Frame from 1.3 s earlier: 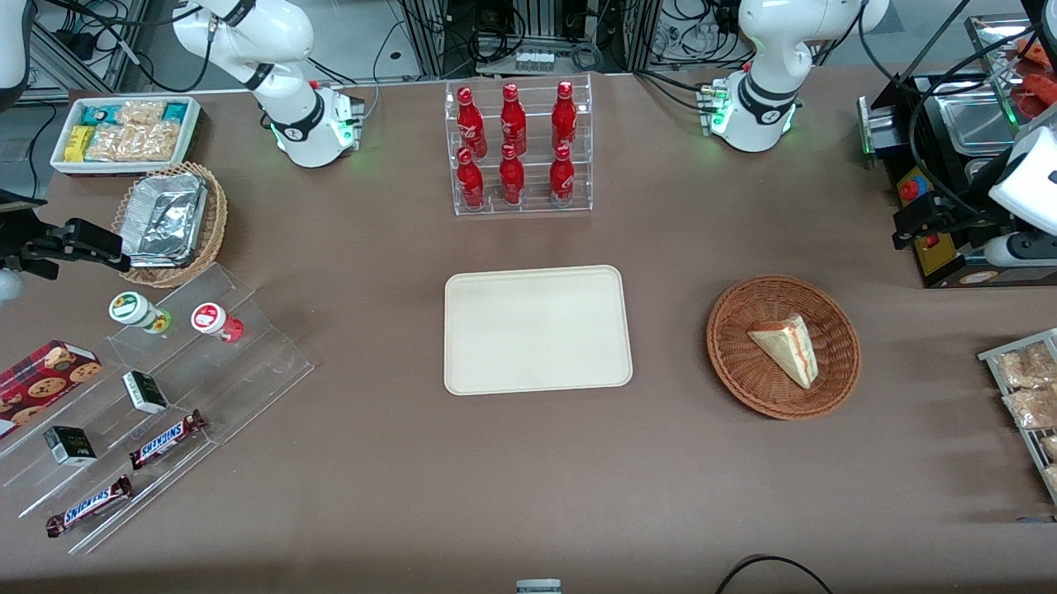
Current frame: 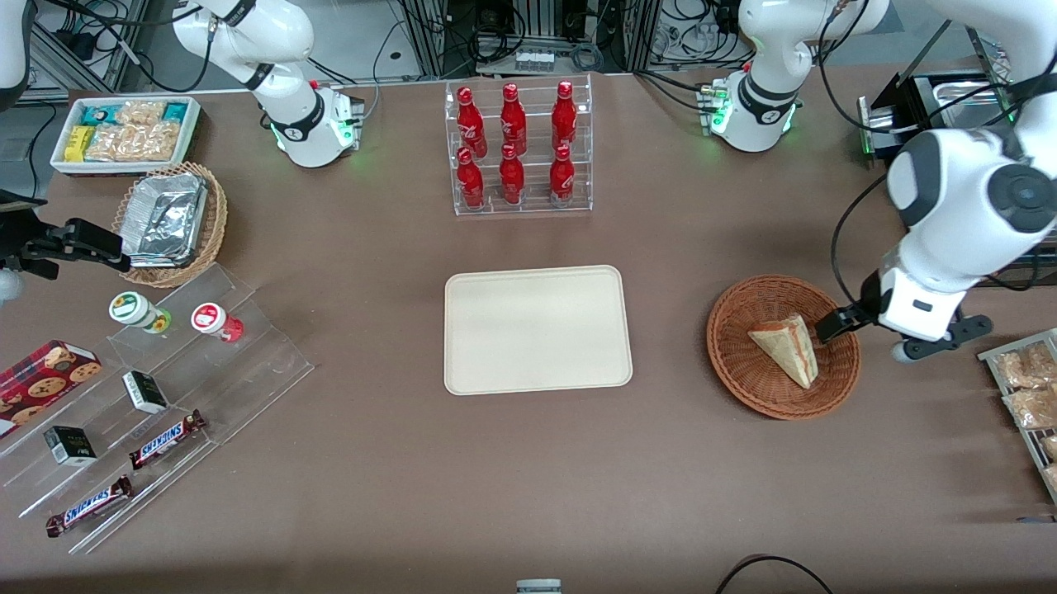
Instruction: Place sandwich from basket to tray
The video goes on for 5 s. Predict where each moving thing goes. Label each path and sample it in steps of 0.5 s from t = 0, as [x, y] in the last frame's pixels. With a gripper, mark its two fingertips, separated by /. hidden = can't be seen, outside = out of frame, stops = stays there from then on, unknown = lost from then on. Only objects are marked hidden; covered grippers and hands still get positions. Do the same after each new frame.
triangular sandwich: [788, 348] [788, 348] [788, 348] [788, 348] [788, 348] [789, 348] [801, 348] [778, 346] [683, 344] [597, 343] [551, 339]
gripper: [822, 339]/[869, 321] [802, 335]/[843, 314] [794, 335]/[834, 314] [784, 339]/[822, 318] [773, 344]/[810, 323] [776, 342]/[798, 329] [796, 334]/[808, 327] [778, 324]/[789, 321] [672, 315]/[682, 314] [581, 318]/[590, 317] [543, 320]/[552, 320]

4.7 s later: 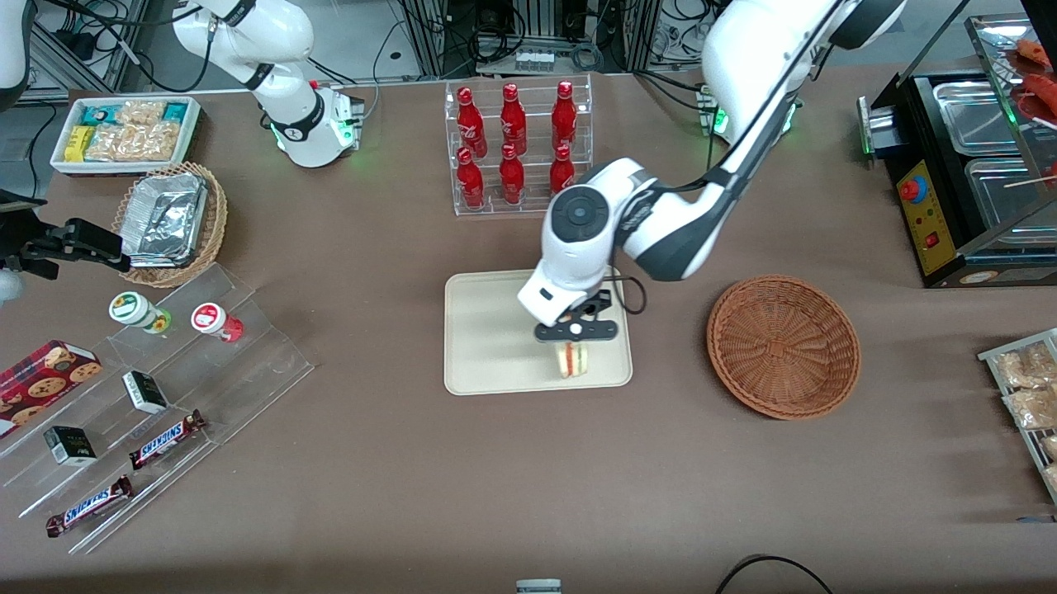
triangular sandwich: [570, 343] [543, 336] [539, 331] stops
gripper: [563, 319]/[572, 318] [539, 316]/[547, 317] [533, 312]/[544, 312] [516, 314]/[554, 317] [533, 325]/[583, 322] [615, 320]/[670, 305] [725, 317]/[784, 299] [791, 307]/[853, 292] [835, 279]/[902, 268] [855, 246]/[925, 241] [860, 229]/[928, 225]

